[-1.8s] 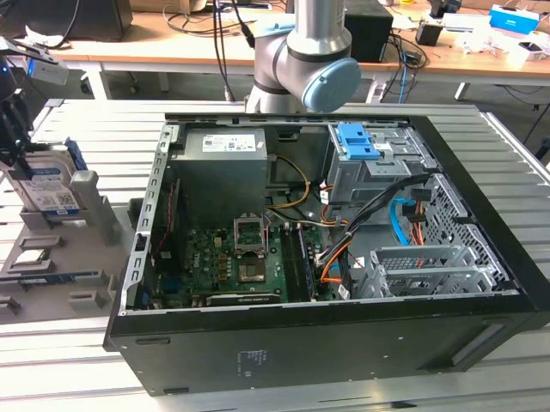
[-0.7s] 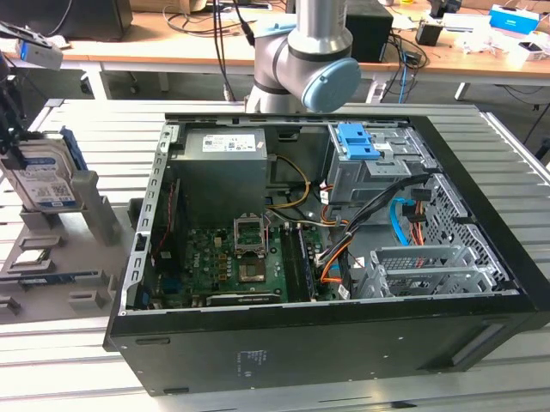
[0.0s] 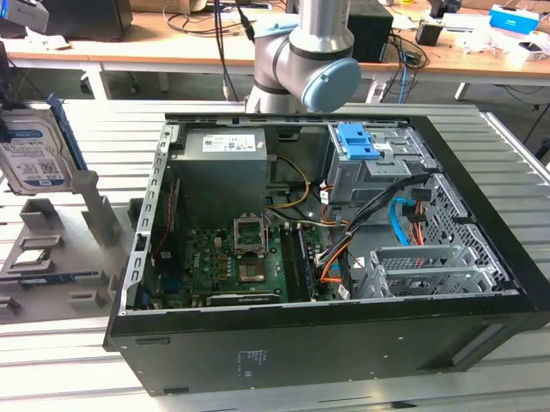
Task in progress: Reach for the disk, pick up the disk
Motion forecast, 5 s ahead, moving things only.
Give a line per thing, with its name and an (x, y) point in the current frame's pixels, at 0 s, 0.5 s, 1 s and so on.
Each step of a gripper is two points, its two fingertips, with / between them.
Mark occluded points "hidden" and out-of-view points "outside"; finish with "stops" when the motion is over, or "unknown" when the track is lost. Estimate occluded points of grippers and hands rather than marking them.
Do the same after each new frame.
hard disk in blue caddy: (36, 148) (34, 144) (31, 138) (28, 130) (15, 125) (6, 116) (2, 105) (2, 95) (2, 86) (2, 76) (2, 69)
gripper: (9, 131)/(1, 143) (5, 124)/outside (1, 116)/outside outside outside outside outside outside outside outside outside

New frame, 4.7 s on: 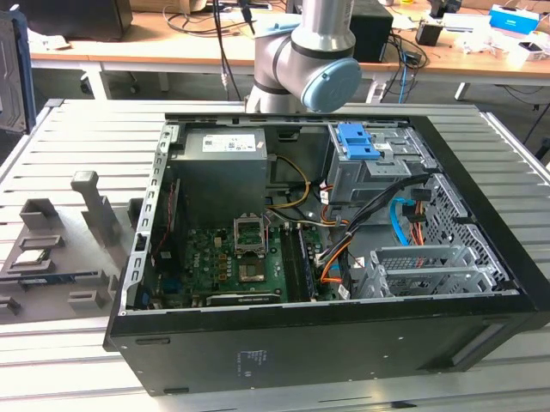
hard disk in blue caddy: (2, 72) (2, 67) (2, 61) (2, 56) (2, 50) (2, 47) (2, 45) (5, 42) (13, 41) (27, 41) (42, 41)
gripper: outside outside outside outside outside outside outside outside outside outside outside/(11, 3)

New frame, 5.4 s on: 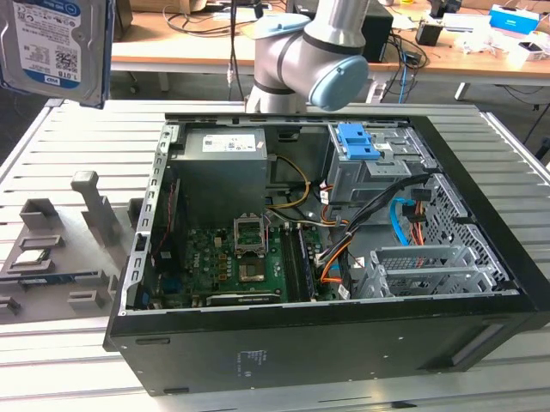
hard disk in blue caddy: (53, 41) (73, 42) (93, 42) (113, 43) (130, 43) (147, 44) (166, 45) (186, 45) (205, 45) (225, 45) (244, 45)
gripper: outside/(27, 4) outside/(49, 4) outside/(73, 5) outside/(93, 6) outside/(112, 6) outside/(132, 7) outside/(157, 8) outside/(176, 8) (199, 1)/(198, 9) (214, 1)/(214, 10) (238, 2)/(239, 11)

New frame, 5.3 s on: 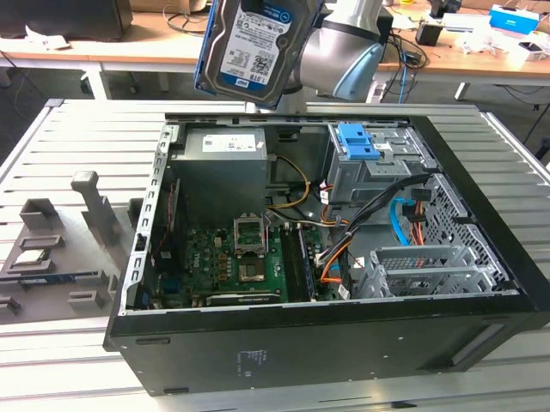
hard disk in blue caddy: (256, 45) (271, 45) (285, 45) (292, 47) (294, 50) (296, 58) (299, 66) (301, 72) (304, 81) (306, 91) (309, 100)
gripper: (249, 3)/(251, 11) (270, 3)/(273, 12) (284, 4)/(287, 12) (285, 4)/(289, 12) (286, 7)/(290, 16) (289, 16)/(293, 26) (291, 23)/(295, 33) (292, 28)/(297, 40) (295, 37)/(300, 50) (297, 45)/(303, 59) (299, 53)/(305, 67)

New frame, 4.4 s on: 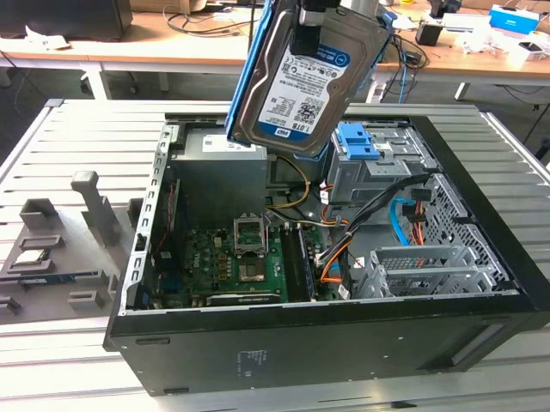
hard disk in blue caddy: (306, 89) (308, 98) (310, 107) (314, 116) (316, 127) (319, 137) (322, 147) (326, 161) (329, 172) (335, 182) (342, 190)
gripper: (297, 43)/(302, 56) (299, 52)/(305, 66) (301, 59)/(307, 75) (303, 67)/(310, 83) (306, 75)/(312, 93) (308, 88)/(315, 107) (311, 101)/(319, 122) (314, 112)/(322, 135) (317, 125)/(326, 150) (320, 136)/(329, 163) (326, 147)/(336, 176)

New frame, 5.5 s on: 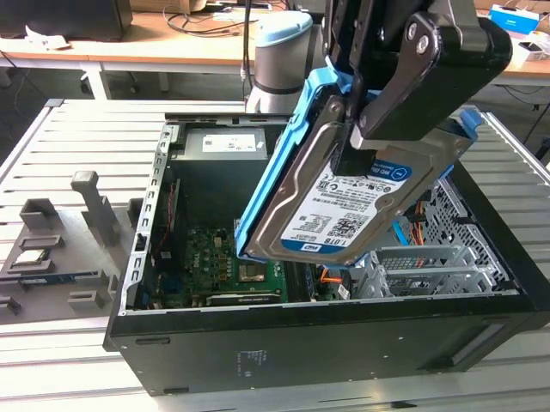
hard disk in blue caddy: (349, 197) (364, 191) (379, 185) (393, 179) (408, 173) (417, 170) (420, 169) (428, 170) (439, 175) (451, 180) (463, 184)
gripper: (337, 145)/(347, 174) (359, 147)/(371, 173) (380, 140)/(393, 165) (397, 136)/(410, 160) (409, 133)/(422, 155) (418, 131)/(432, 153) (422, 130)/(436, 151) (430, 133)/(444, 154) (448, 137)/(463, 158) (455, 147)/(470, 168) (472, 152)/(487, 172)

